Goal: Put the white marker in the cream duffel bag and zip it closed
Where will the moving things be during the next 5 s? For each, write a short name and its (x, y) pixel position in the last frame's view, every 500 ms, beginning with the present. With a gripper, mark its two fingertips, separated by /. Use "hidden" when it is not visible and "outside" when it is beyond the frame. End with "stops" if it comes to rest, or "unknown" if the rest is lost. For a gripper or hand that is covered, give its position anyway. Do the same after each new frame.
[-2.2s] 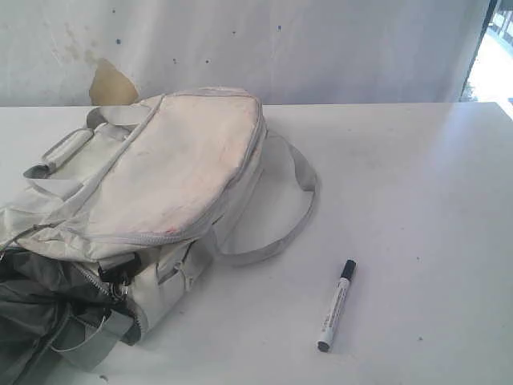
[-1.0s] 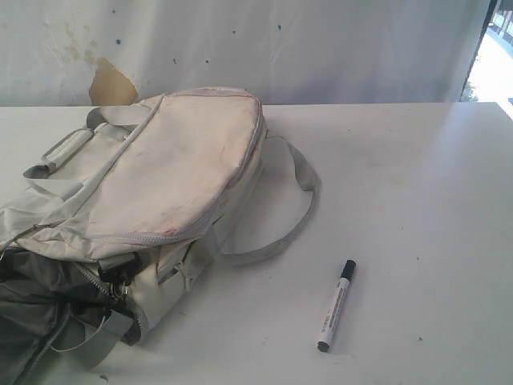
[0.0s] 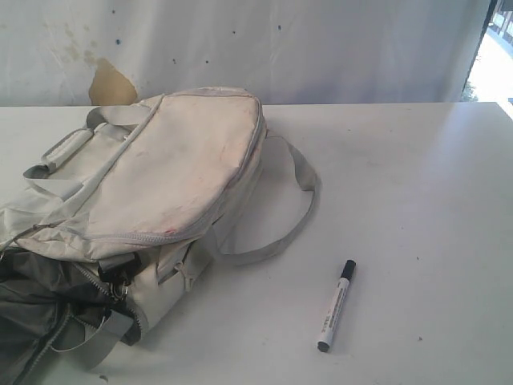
robot's left gripper: outside outside outside outside outside outside outside/(32, 237) (23, 248)/(27, 248) (44, 257)/(47, 256) (54, 243)/(76, 233) (29, 224)/(72, 203)
robot's right gripper: outside outside outside (399, 190)/(428, 190) (295, 200)/(327, 192) (252, 234)/(284, 222) (251, 225)/(284, 214) (252, 219)/(285, 208) (252, 225)/(284, 216) (253, 223)/(286, 215) (248, 227)/(281, 219)

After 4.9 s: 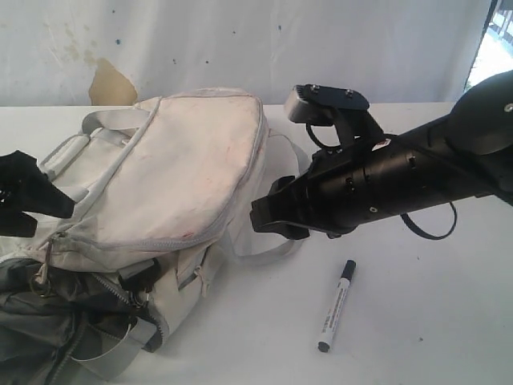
cream duffel bag: (139, 219) (139, 219) (139, 219) (143, 221) (146, 223) (147, 224) (147, 224) (145, 225) stops
robot's left gripper: (36, 231)/(77, 212) (27, 228)/(68, 204) (68, 228)/(96, 201) (97, 196)/(97, 196) (103, 186)/(104, 186) (104, 185)/(104, 185) (103, 187)/(104, 187) (81, 196)/(81, 195) (68, 213)/(68, 213) (64, 219)/(64, 219) (44, 192)/(60, 183)
robot's right gripper: (250, 224)/(283, 217) (193, 247)/(230, 234) (137, 257)/(176, 241) (56, 275)/(101, 266) (47, 259)/(99, 255) (47, 250)/(89, 251) (72, 263)/(81, 263) (83, 283)/(89, 282) (202, 262)/(207, 260) (277, 213)/(281, 212) (280, 203)/(284, 202)

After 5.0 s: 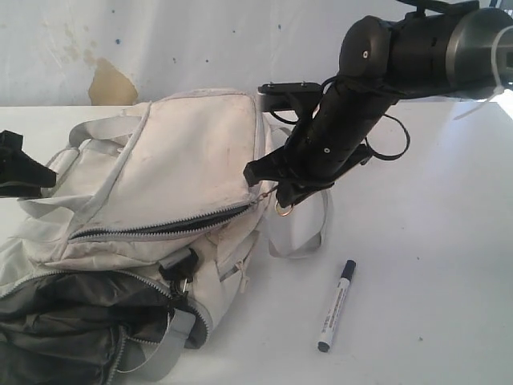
robot's left gripper: (44, 192)/(60, 183) (109, 181)/(126, 185) (182, 186)/(209, 217) (201, 192)/(230, 228) (209, 211)/(230, 246) (217, 227)/(218, 228) (202, 229)/(202, 230) (198, 224)/(199, 225) (193, 210)/(204, 238) (190, 198)/(207, 218) (193, 182)/(194, 183)
robot's right gripper: (280, 203)/(284, 202) (280, 202)/(284, 202) (280, 202)/(284, 201) (278, 197)/(283, 197) (274, 190)/(279, 189) (272, 184)/(277, 183) (291, 113)/(295, 113) (284, 129)/(310, 130) (288, 163)/(315, 163) (324, 215)/(350, 214) (333, 256)/(360, 257)

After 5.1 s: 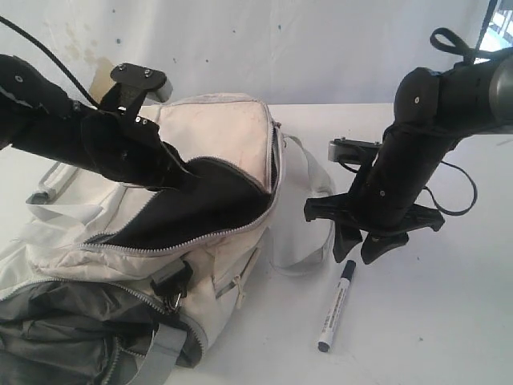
white marker: (337, 306) (337, 306) (340, 290) (343, 274) (331, 258) (296, 245) (261, 231) (237, 225) (232, 228) hidden hidden
robot's left gripper: (192, 178)/(193, 178) (155, 145)/(156, 145) (118, 110)/(119, 109) (117, 104)/(118, 103) (119, 103)/(120, 103) (120, 104)/(121, 103) (121, 104)/(122, 103) (122, 106)/(123, 106) (134, 138)/(135, 138) (126, 181)/(140, 187) (127, 184)/(169, 190)
robot's right gripper: (332, 258)/(359, 260) (329, 278)/(355, 281) (327, 280)/(352, 283) (334, 276)/(345, 278) (310, 185)/(320, 188) (265, 133)/(275, 139) (248, 146)/(258, 150) (206, 144)/(247, 164) (280, 171)/(311, 184) (292, 166)/(319, 177) (290, 159)/(317, 170)

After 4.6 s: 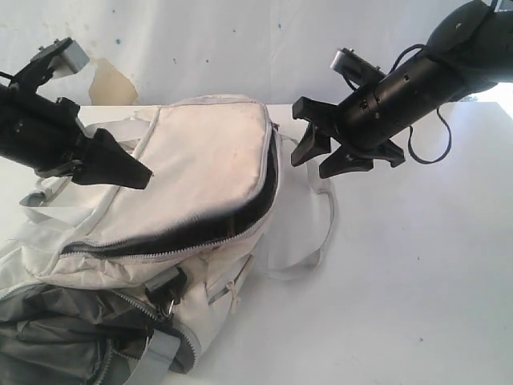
cream duffel bag: (145, 232) (145, 232) (145, 232) (146, 232) (146, 232) (147, 233) (148, 233) (153, 237) (168, 224) (198, 209) (228, 221)
robot's left gripper: (129, 176)/(151, 183) (110, 187)/(157, 188) (44, 224)/(104, 222) (46, 252)/(105, 247) (84, 249)/(136, 234) (87, 247)/(136, 233) (96, 250)/(108, 248) (90, 259)/(92, 259) (107, 158)/(108, 157) (140, 111)/(142, 110) (113, 113)/(142, 98)
robot's right gripper: (291, 162)/(318, 174) (290, 159)/(317, 170) (280, 142)/(306, 150) (263, 105)/(296, 115) (256, 103)/(286, 111) (253, 124)/(281, 129) (248, 118)/(276, 122) (257, 131)/(260, 132) (304, 142)/(307, 143) (368, 155)/(371, 156) (398, 185)/(402, 186)

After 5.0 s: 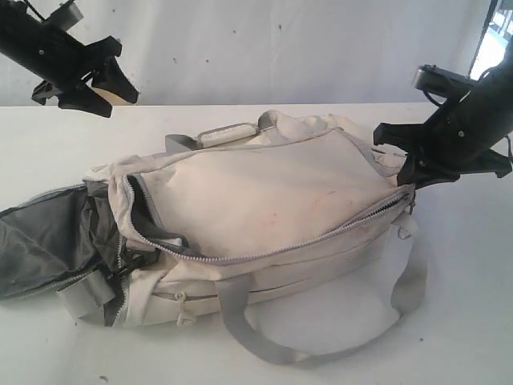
cream duffel bag: (228, 221) (228, 222) (228, 222) (228, 222) (228, 222) (228, 222) (228, 222) (228, 222) (219, 225) stops
robot's left gripper: (113, 113)/(142, 98) (130, 83)/(160, 69) (156, 95)/(183, 92) (157, 96)/(184, 93) (155, 96)/(182, 94) (154, 96)/(181, 94) (154, 96)/(181, 94) (151, 96)/(178, 95) (157, 95)/(184, 93) (173, 93)/(199, 89) (204, 99)/(229, 100)
robot's right gripper: (398, 185)/(402, 186) (381, 172)/(417, 180) (441, 210)/(455, 210) (397, 226)/(417, 220) (384, 233)/(401, 225) (390, 246)/(401, 238) (386, 248)/(388, 247) (412, 261)/(414, 260) (327, 248)/(330, 248) (294, 231)/(325, 244) (318, 202)/(348, 221)

